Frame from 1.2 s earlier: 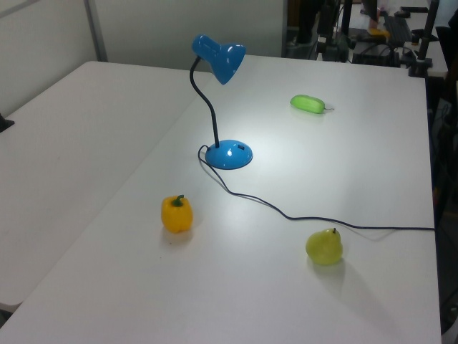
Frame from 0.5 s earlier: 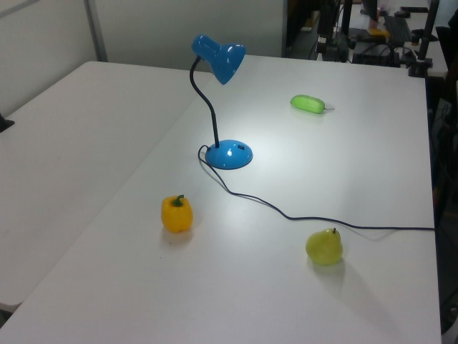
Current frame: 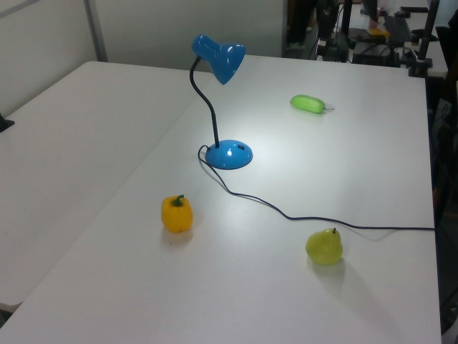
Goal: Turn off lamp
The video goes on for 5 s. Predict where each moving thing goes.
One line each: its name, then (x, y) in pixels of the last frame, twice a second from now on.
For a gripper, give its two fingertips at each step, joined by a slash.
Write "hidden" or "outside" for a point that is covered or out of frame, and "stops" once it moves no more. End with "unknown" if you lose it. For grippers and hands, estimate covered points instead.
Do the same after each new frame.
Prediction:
gripper: (324, 48)/(320, 54) (321, 55)/(321, 55) (318, 61)/(318, 61) (323, 89)/(323, 90) (314, 122)/(314, 122) (300, 144)/(300, 144) (277, 148)/(277, 149) (259, 148)/(259, 148) (247, 138)/(246, 138) (239, 140)/(239, 141) (239, 141)/(239, 141)

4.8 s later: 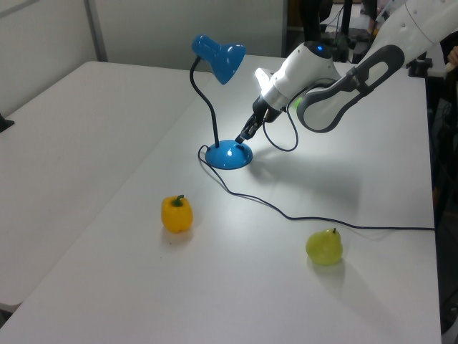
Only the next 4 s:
gripper: (238, 142)/(238, 142) (240, 142)/(240, 143) (240, 143)/(240, 143) (240, 144)/(239, 145) (244, 148)/(244, 148) (265, 155)/(265, 155) (316, 120)/(314, 131) (342, 62)/(337, 77) (332, 47)/(323, 56)

